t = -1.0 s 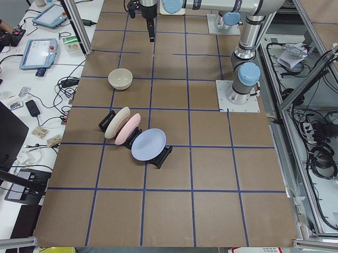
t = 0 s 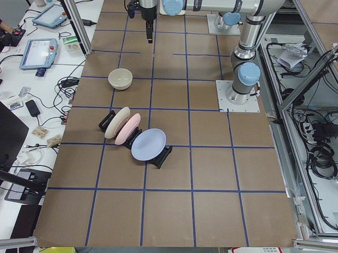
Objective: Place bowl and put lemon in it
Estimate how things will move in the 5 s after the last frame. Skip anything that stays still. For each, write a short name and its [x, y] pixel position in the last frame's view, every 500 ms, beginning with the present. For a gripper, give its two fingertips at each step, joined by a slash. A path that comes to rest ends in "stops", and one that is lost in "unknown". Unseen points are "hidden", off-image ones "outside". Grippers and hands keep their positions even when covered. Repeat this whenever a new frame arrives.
cream bowl: [120, 79] [120, 79] [120, 79] [121, 79] [121, 80] [121, 81] [122, 78] [124, 72] [129, 63] [136, 52] [143, 41]
right gripper: [150, 43]/[149, 40] [140, 62]/[140, 57] [130, 80]/[130, 74] [123, 94]/[123, 87] [122, 93]/[122, 88] [121, 92]/[122, 88] [121, 88]/[122, 85] [123, 81]/[123, 78] [128, 71]/[128, 68] [136, 59]/[136, 57] [145, 48]/[145, 45]

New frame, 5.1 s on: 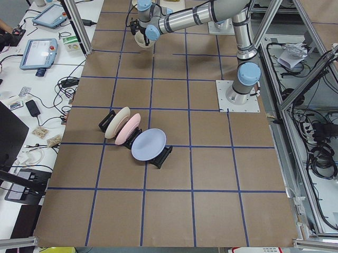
cream bowl: [145, 39] [148, 43] [152, 46] stops
yellow lemon: hidden hidden [142, 2] [142, 8] [144, 19] [147, 30] [149, 37] [151, 42] [152, 46] [153, 49] [153, 49]
right gripper: [147, 45]/[146, 43] [150, 49]/[149, 46] [152, 53]/[152, 49] [154, 53]/[153, 48] [160, 45]/[159, 41] [167, 36]/[166, 32] stops
left gripper: [143, 4]/[144, 1] [142, 4]/[143, 1] [142, 5]/[142, 1] [142, 11]/[142, 6] [144, 21]/[144, 17] [147, 33]/[147, 28] [149, 40]/[149, 35] [151, 45]/[151, 40] [151, 47]/[152, 42] [151, 48]/[153, 42] [151, 40]/[154, 34]

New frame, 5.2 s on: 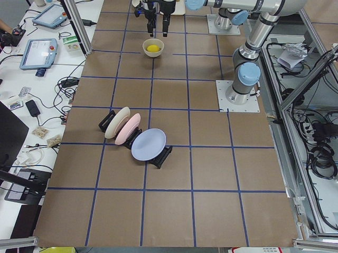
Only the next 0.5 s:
left gripper: [152, 36]/[154, 30] [156, 19]/[158, 13]

